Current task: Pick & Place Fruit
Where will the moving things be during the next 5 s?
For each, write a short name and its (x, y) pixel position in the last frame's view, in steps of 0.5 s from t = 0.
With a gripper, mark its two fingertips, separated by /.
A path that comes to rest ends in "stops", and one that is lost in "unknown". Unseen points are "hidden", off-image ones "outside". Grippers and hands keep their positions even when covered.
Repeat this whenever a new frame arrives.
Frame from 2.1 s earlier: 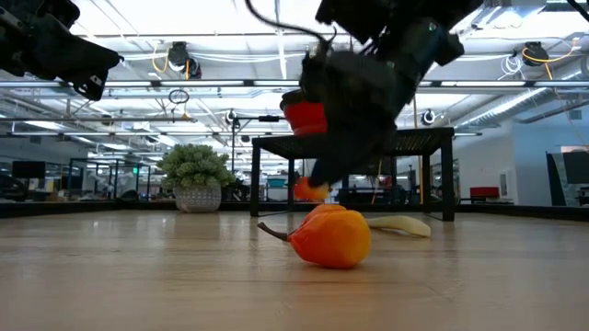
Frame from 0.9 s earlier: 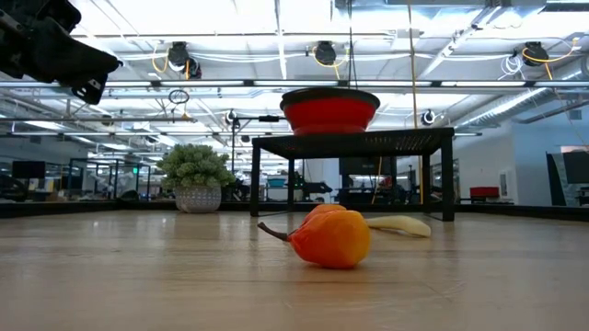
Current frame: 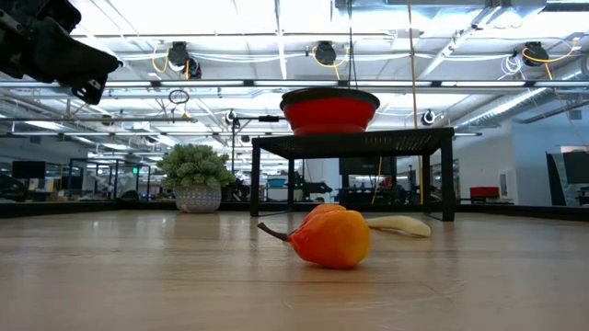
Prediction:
small orange-red fruit: hidden hidden hidden (348, 55) (347, 87) hidden hidden hidden hidden hidden hidden
robot's left gripper: (118, 65)/(116, 62) (118, 64)/(116, 62) (128, 71)/(126, 69) stops
robot's right gripper: outside outside outside (347, 60)/(351, 63) (344, 92)/(348, 96) (342, 100)/(346, 103) (341, 99)/(346, 105) (341, 65)/(343, 72) (346, 8)/(346, 9) outside outside

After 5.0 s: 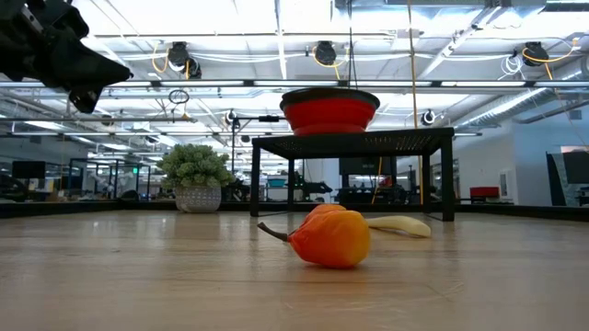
robot's left gripper: (130, 75)/(129, 73) (130, 75)/(129, 73) (125, 97)/(123, 95) stops

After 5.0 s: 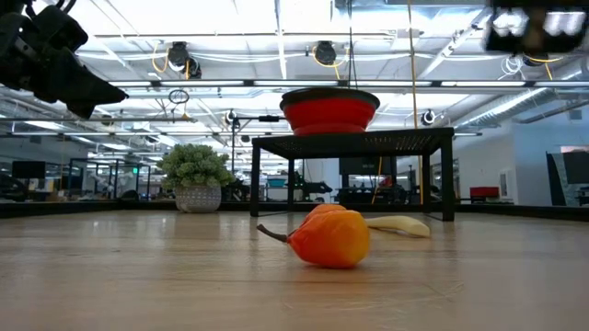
brown kiwi: hidden hidden hidden hidden hidden (326, 5) (333, 32) hidden hidden hidden hidden
robot's right gripper: outside outside outside outside outside outside (325, 40)/(336, 40) (329, 59)/(339, 63) (319, 93)/(329, 98) (321, 101)/(332, 105) (319, 101)/(330, 106)

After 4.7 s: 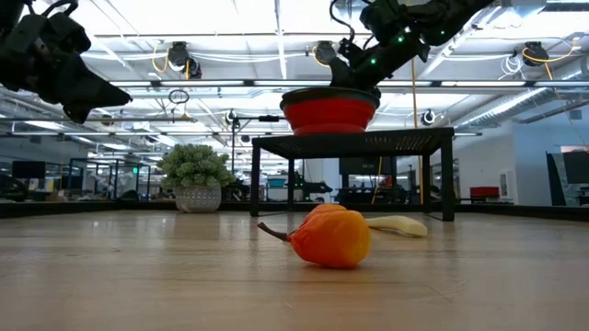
robot's right gripper: (320, 101)/(330, 105) (319, 100)/(330, 106) (323, 53)/(332, 61) (329, 13)/(330, 20) outside outside (353, 47)/(353, 47) (368, 79)/(368, 79) (392, 136)/(392, 136) (382, 138)/(382, 138) (368, 152)/(387, 160)

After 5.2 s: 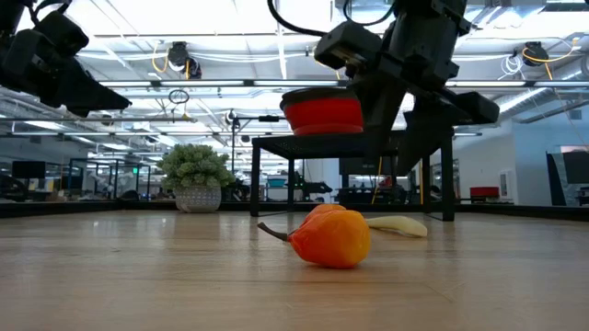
knife with cream handle: (392, 225) (392, 225) (392, 225) (392, 225) (393, 225) (395, 225) (397, 222) (397, 204) (392, 200) (331, 153) hidden
robot's right gripper: (367, 161)/(394, 172) (373, 181)/(405, 192) (379, 208)/(407, 219) (378, 220)/(403, 231) (389, 226)/(405, 232) (408, 233)/(420, 237) (404, 223)/(417, 227) (396, 200)/(409, 206) (407, 202)/(418, 207) (345, 153)/(353, 165) outside/(249, 6)

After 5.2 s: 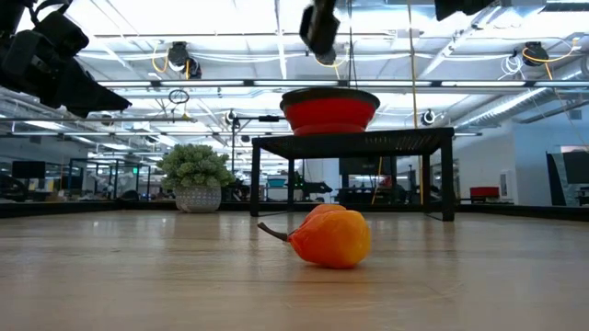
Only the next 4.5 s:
knife with cream handle: hidden hidden hidden (346, 1) (380, 21) (427, 57) (423, 95) (415, 115) (413, 123) (413, 123)
robot's right gripper: outside outside outside outside (399, 9)/(405, 20) (426, 52)/(433, 59) (421, 91)/(430, 97) (407, 110)/(416, 114) (406, 121)/(416, 125) (406, 121)/(416, 126)

